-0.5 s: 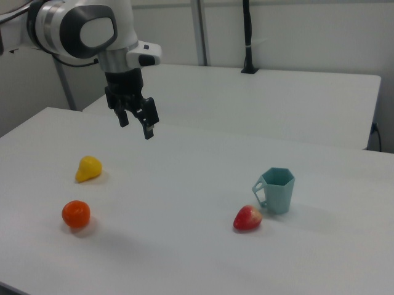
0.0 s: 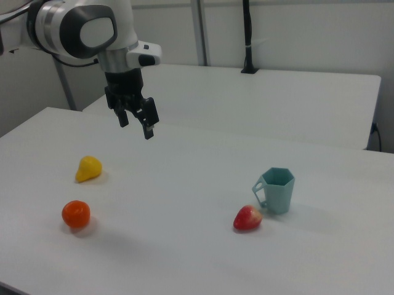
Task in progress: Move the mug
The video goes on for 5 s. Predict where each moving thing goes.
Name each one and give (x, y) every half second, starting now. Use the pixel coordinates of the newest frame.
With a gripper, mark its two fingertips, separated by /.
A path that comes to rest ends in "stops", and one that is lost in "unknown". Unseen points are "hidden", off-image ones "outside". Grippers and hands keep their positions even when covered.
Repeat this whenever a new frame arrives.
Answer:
gripper: (150, 137)/(127, 127) (150, 137)/(127, 127) (155, 135)/(133, 122) (155, 132)/(133, 119) (152, 128)/(130, 115) (169, 134)/(147, 120) (200, 162)/(184, 144) (212, 167)/(201, 148) (238, 183)/(228, 163) (259, 195)/(250, 176) (265, 199)/(257, 181)

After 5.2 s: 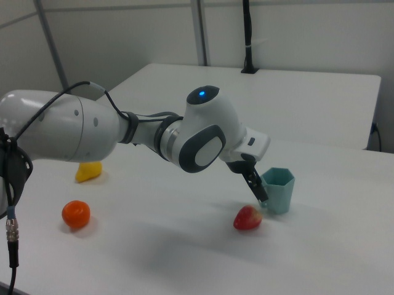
teal hexagonal mug: (276, 190) (276, 190) (276, 190) (276, 190) (276, 187) (275, 182) (249, 183) (204, 188) (160, 194) (150, 195) (151, 196)
gripper: (266, 199)/(258, 182) (267, 200)/(259, 186) (266, 200)/(259, 187) (265, 202)/(259, 191) (264, 200)/(260, 194) (264, 199)/(261, 193) (244, 169)/(240, 164) (165, 167)/(160, 163) (137, 197)/(132, 194) (139, 205)/(134, 202) (144, 211)/(132, 202)

